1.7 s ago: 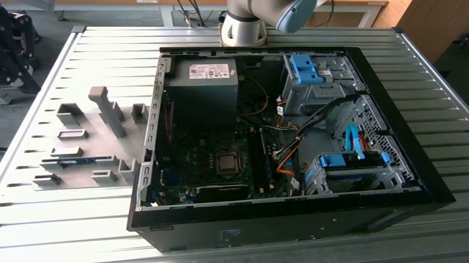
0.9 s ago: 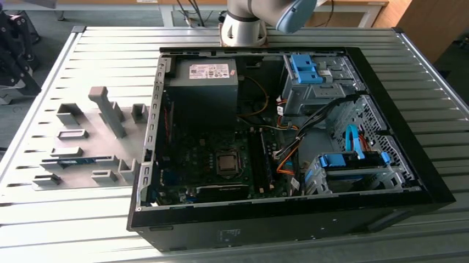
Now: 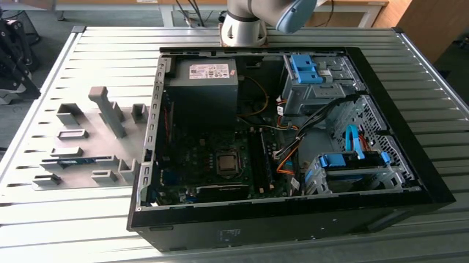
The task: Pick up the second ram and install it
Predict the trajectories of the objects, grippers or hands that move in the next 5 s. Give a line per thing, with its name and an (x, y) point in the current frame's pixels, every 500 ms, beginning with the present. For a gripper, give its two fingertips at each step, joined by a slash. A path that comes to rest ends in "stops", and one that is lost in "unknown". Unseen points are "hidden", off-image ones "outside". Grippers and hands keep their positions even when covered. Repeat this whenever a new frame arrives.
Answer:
gripper: (34, 98)/(34, 99) (37, 101)/(37, 101) (37, 102)/(37, 102) (37, 102)/(37, 102) (38, 101)/(36, 104) (41, 97)/(35, 110) (42, 98)/(36, 111) stops

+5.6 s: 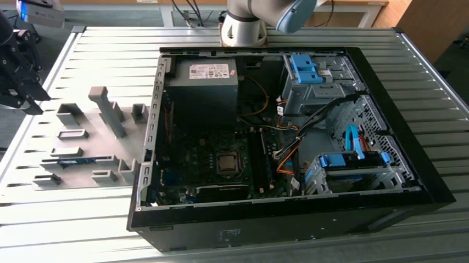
gripper: (44, 102)/(38, 115) (45, 103)/(38, 116) (45, 106)/(39, 119) (47, 108)/(40, 121) (47, 108)/(40, 122) (47, 109)/(40, 122) (46, 109)/(40, 122) (45, 111)/(39, 124) (47, 115)/(41, 128) (49, 119)/(43, 132) (50, 122)/(45, 134)

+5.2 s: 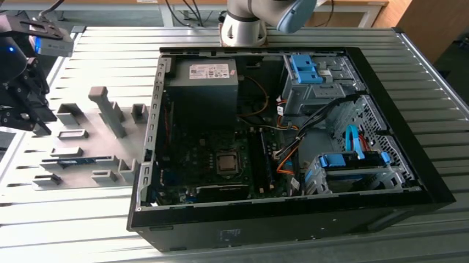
gripper: (50, 122)/(45, 135) (51, 122)/(46, 135) (52, 123)/(47, 136) (52, 124)/(48, 137) (53, 125)/(49, 138) (54, 126)/(50, 139) (56, 127)/(51, 140) (57, 130)/(53, 143) (59, 133)/(54, 145) (60, 135)/(56, 147) (62, 136)/(58, 149)

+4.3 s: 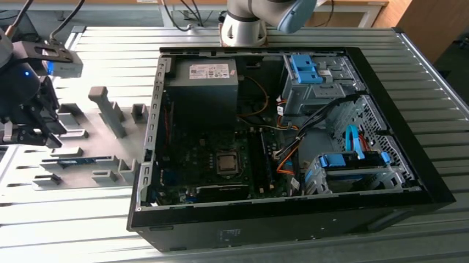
gripper: (60, 134)/(55, 147) (61, 135)/(57, 148) (63, 138)/(59, 150) (65, 140)/(61, 153) (66, 143)/(62, 155) (68, 146)/(64, 158) (70, 148)/(66, 160) (70, 148)/(66, 161) (70, 150)/(66, 162) (72, 152)/(68, 164) (73, 154)/(70, 166)

